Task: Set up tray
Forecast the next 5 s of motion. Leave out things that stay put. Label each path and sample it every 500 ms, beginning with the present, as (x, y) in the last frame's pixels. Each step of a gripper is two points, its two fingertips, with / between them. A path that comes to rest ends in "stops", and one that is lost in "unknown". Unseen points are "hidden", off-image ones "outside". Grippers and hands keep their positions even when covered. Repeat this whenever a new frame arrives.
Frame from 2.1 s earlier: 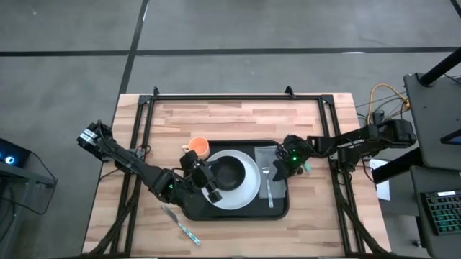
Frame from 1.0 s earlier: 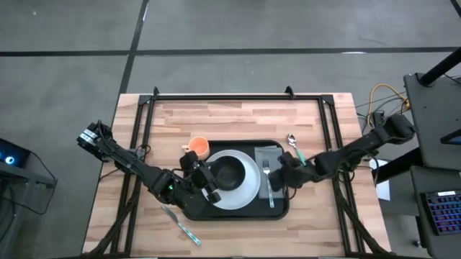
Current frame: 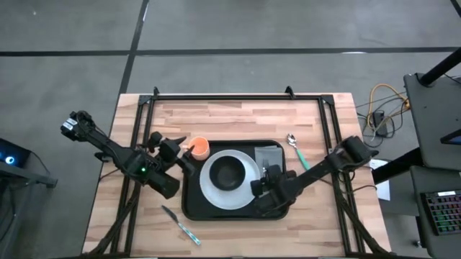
fork with teal patterned handle: (269, 185) (268, 184) (267, 184) (266, 178) (265, 172) stops
robot's left gripper: (187, 137)/(194, 144) (187, 139)/(194, 146) (188, 139)/(194, 147) (188, 141)/(195, 148) (188, 141)/(195, 148) (188, 141)/(195, 148) (188, 141)/(195, 148) (189, 145)/(195, 153) (187, 158)/(194, 164) (184, 182)/(191, 186) (185, 220)/(184, 230)
robot's right gripper: (264, 175)/(270, 174) (264, 177)/(268, 176) (266, 177)/(267, 177) (266, 170)/(267, 170) (263, 163)/(263, 163) (262, 164)/(263, 164) (264, 163)/(267, 163) (265, 157)/(267, 155) (272, 158)/(274, 155) (279, 154)/(281, 151) (281, 156)/(283, 153)

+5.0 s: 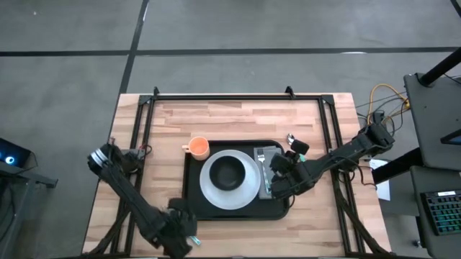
knife with teal patterned handle: (181, 225) (181, 225) (181, 225) hidden hidden hidden (182, 222) (185, 214) (199, 200) (216, 170) (220, 157)
robot's left gripper: (185, 220)/(184, 230) (191, 234)/(187, 243) (194, 234)/(189, 242) (185, 224)/(181, 232) (182, 220)/(178, 228) (179, 222)/(177, 226) (175, 228)/(175, 229) (179, 220)/(179, 220) (194, 202)/(194, 202) (217, 168)/(217, 168) (221, 155)/(221, 155)
robot's right gripper: (281, 156)/(283, 153) (282, 158)/(284, 155) (282, 160)/(284, 157) (282, 160)/(284, 157) (284, 163)/(285, 160) (284, 164)/(285, 160) (284, 164)/(285, 160) (284, 165)/(285, 162) (268, 179)/(271, 174) (261, 169)/(264, 165) (245, 162)/(250, 156)

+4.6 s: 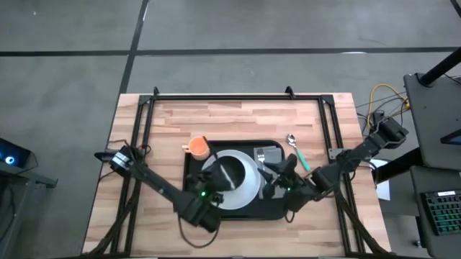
knife with teal patterned handle: (219, 163) (221, 155) (222, 150) (222, 150) (224, 150) (225, 151) (226, 154) (236, 147) (247, 149) (258, 158) (269, 167)
robot's left gripper: (218, 163)/(218, 163) (221, 154)/(221, 154) (220, 148)/(220, 148) (221, 148)/(221, 148) (226, 148)/(226, 148) (226, 151)/(226, 151) (225, 153)/(225, 153) (223, 149)/(221, 150) (205, 144)/(207, 150) (186, 140)/(190, 148) (186, 142)/(190, 149)
robot's right gripper: (259, 167)/(263, 163) (237, 164)/(241, 158) (229, 163)/(232, 157) (228, 164)/(230, 159) (227, 164)/(229, 160) (228, 163)/(230, 159) (229, 162)/(229, 161) (236, 157)/(236, 156) (264, 169)/(264, 169) (273, 176)/(273, 176) (270, 179)/(270, 179)

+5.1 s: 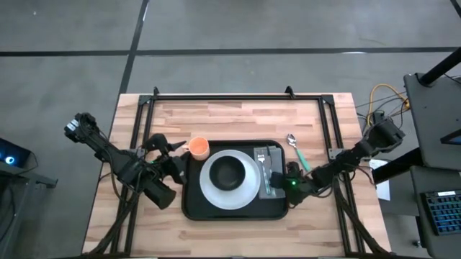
spoon with green handle: (299, 153) (299, 153) (299, 153) (299, 153) (299, 153) (299, 153) (299, 153) (297, 154) (289, 154) (277, 164) (276, 170)
robot's left gripper: (186, 142)/(190, 149) (188, 145)/(191, 153) (188, 149)/(191, 158) (189, 150)/(192, 158) (191, 154)/(194, 162) stops
robot's right gripper: (270, 179)/(270, 179) (270, 179)/(270, 179) (269, 181)/(272, 181) (276, 174)/(280, 173) (291, 155)/(296, 154) (296, 153)/(302, 151) (292, 150)/(298, 148) (295, 153)/(297, 152) (284, 151)/(285, 151) (271, 164)/(272, 164) (276, 170)/(276, 170)

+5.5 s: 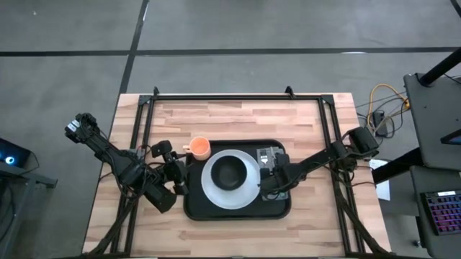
robot's left gripper: (190, 154)/(194, 163) (190, 155)/(193, 163) (181, 148)/(185, 156) (173, 126)/(179, 134) (200, 151)/(201, 160) (185, 160)/(183, 169) (179, 172)/(175, 180) (175, 174)/(171, 182) (172, 176)/(168, 184) (168, 173)/(163, 181) (174, 167)/(170, 175)
robot's right gripper: (279, 172)/(280, 172) (277, 171)/(282, 171) (281, 156)/(287, 153) (298, 136)/(304, 132) (293, 168)/(292, 160) (292, 171)/(291, 164) (292, 180)/(290, 173) (293, 181)/(290, 174) (309, 200)/(304, 194) (317, 190)/(312, 184) (307, 182)/(304, 176)

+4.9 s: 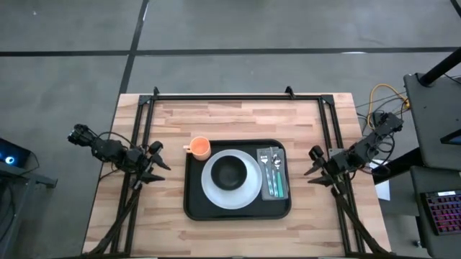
robot's left gripper: (171, 172)/(166, 180) (175, 162)/(173, 170) (177, 154)/(176, 162) (177, 160)/(175, 168) (168, 180)/(162, 188) (169, 180)/(163, 188) (179, 164)/(177, 172) (181, 160)/(180, 167) (182, 154)/(183, 161) stops
robot's right gripper: (307, 182)/(304, 176) (306, 183)/(303, 177) (307, 181)/(304, 175) (306, 181)/(303, 175) (306, 180)/(304, 175) (307, 179)/(304, 175) (299, 170)/(298, 166) (294, 163)/(294, 159) (292, 165)/(292, 162) (293, 160)/(294, 157) (298, 155)/(299, 153)

